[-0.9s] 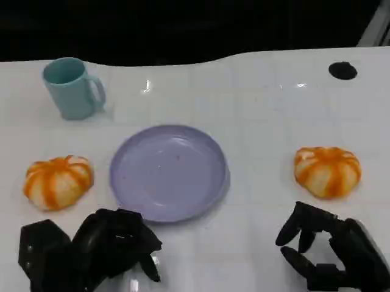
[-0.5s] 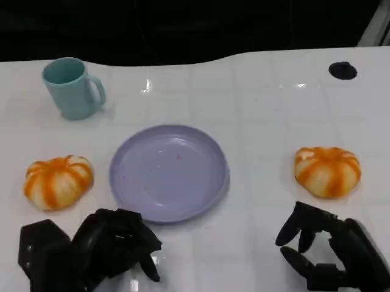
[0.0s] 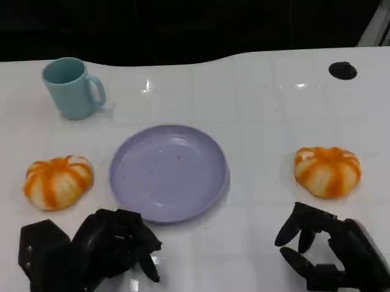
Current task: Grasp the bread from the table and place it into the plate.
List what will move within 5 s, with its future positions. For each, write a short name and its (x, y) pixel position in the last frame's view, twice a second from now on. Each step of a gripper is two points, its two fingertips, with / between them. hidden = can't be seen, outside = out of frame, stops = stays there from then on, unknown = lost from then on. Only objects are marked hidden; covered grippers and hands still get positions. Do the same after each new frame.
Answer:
orange-striped bread roll: (327, 172) (327, 172) (327, 172) (327, 172) (327, 172) (327, 171) (326, 170) (325, 167) (322, 164) (314, 158) (281, 146)
right gripper: (282, 249)/(277, 245) (290, 238)/(278, 227) (305, 212)/(288, 181) (322, 204)/(310, 148) (322, 204)/(305, 142) (326, 198)/(310, 139) (326, 196)/(311, 142) (321, 196)/(308, 150) (317, 192)/(306, 153) (308, 185)/(298, 152) (279, 176)/(265, 142)

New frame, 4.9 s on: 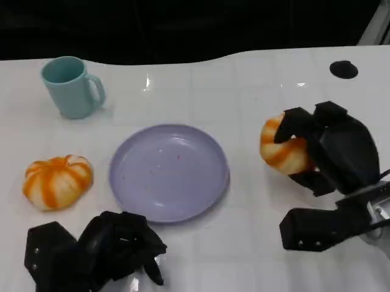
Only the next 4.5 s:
orange-striped bread roll: (291, 145) (238, 150) (203, 152) (171, 159) (156, 181) (158, 183) (160, 185) stops
left gripper: (162, 284)/(166, 249) (163, 291)/(166, 255) (164, 291)/(168, 256) (165, 291)/(170, 257) (166, 291)/(171, 256) (167, 290)/(172, 255) (167, 289)/(172, 253) stops
right gripper: (289, 175)/(276, 141) (238, 181)/(223, 147) (206, 183)/(187, 147) (178, 184)/(156, 143) (173, 184)/(148, 131) (194, 196)/(173, 146) (215, 208)/(197, 161) (248, 222)/(237, 205) (274, 237)/(268, 234) (286, 246)/(281, 243)

